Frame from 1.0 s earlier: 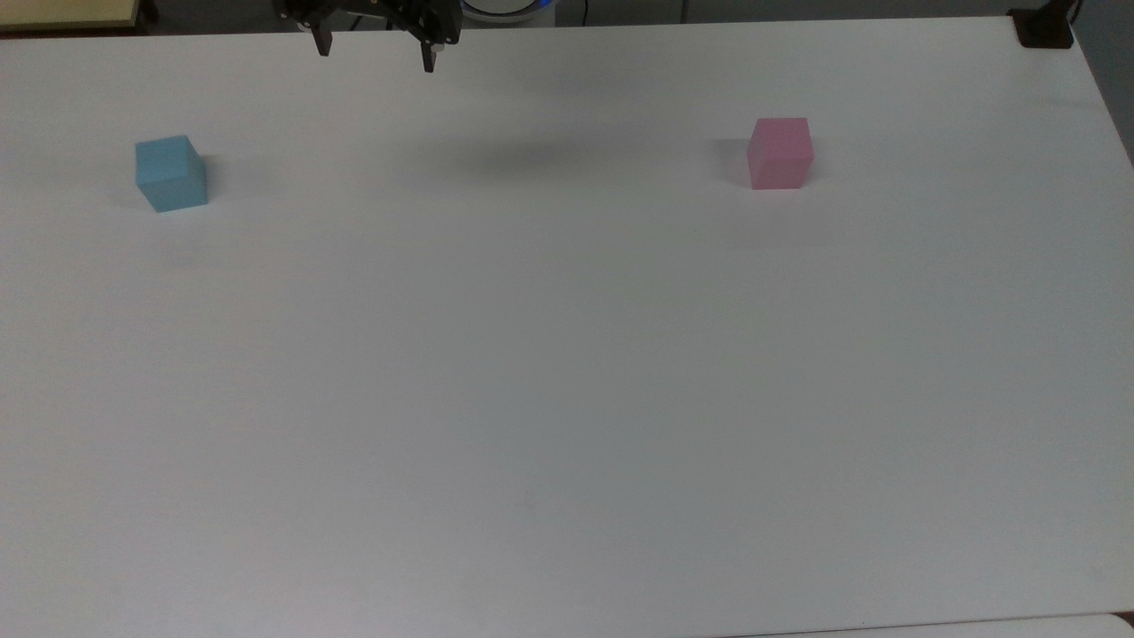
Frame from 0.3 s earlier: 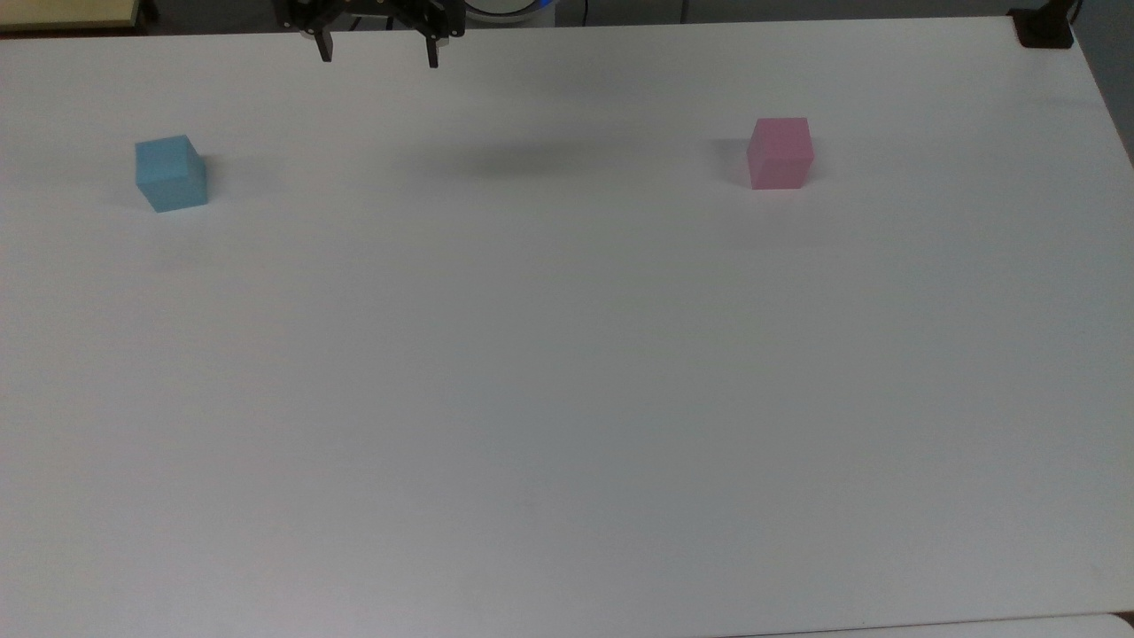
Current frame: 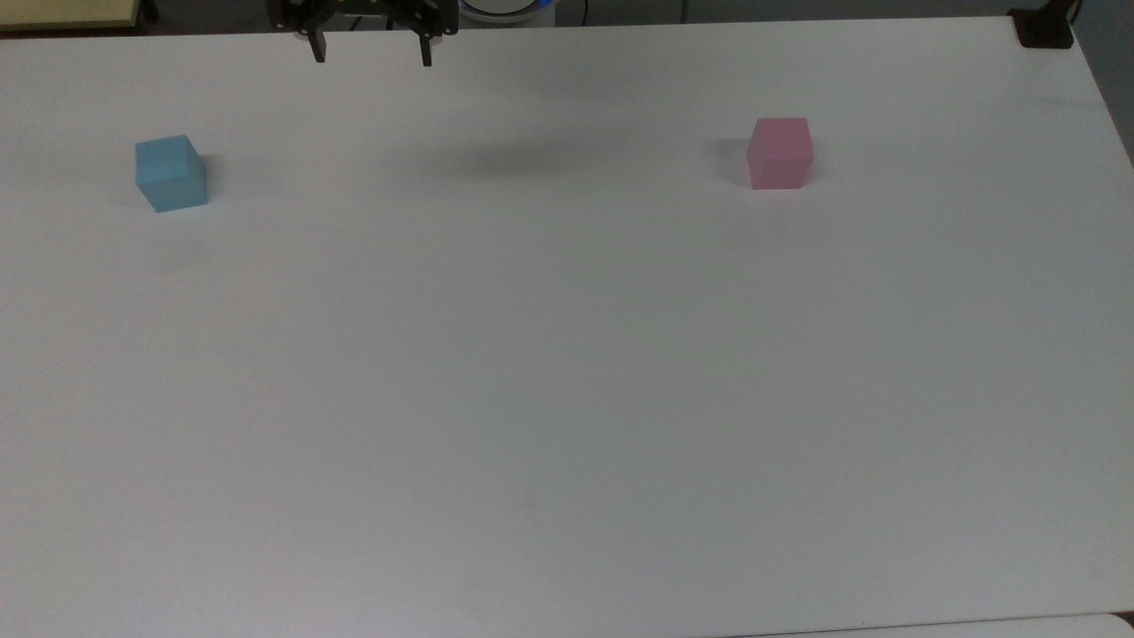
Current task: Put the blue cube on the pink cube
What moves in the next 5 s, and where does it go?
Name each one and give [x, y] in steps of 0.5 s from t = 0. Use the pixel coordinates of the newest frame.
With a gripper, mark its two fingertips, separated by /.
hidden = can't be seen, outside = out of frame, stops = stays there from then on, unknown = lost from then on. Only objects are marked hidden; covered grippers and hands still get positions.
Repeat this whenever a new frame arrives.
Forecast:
blue cube: [172, 174] [172, 174] [172, 174] [172, 174] [172, 174] [164, 175] [172, 144] [275, 111] [495, 99] [689, 93] [787, 114]
black two-finger gripper: [319, 62]/[427, 66] [265, 57]/[373, 55] [106, 55]/[210, 56] [88, 104]/[181, 103] [109, 151]/[196, 146] [128, 169]/[192, 171] [139, 139]/[203, 145] [239, 99]/[309, 112] [460, 90]/[528, 90] [658, 91]/[723, 72] [760, 110]/[822, 92]

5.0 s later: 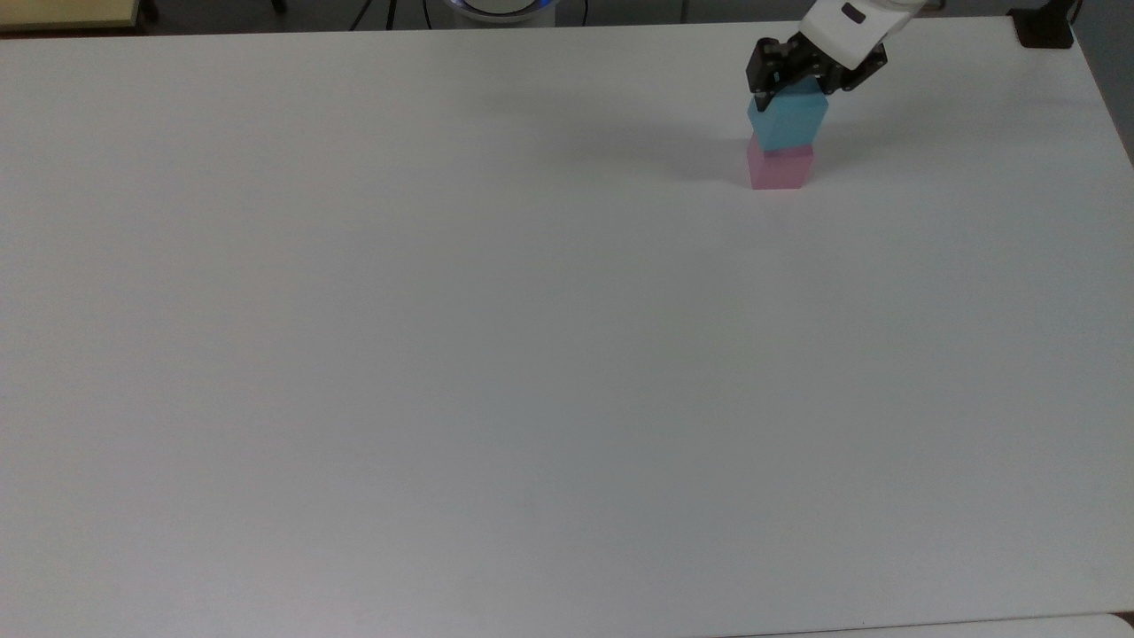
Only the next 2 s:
black two-finger gripper: [760, 110]/[822, 92] [767, 119]/[827, 100] [749, 115]/[815, 101] [688, 96]/[771, 92] [501, 55]/[603, 53]

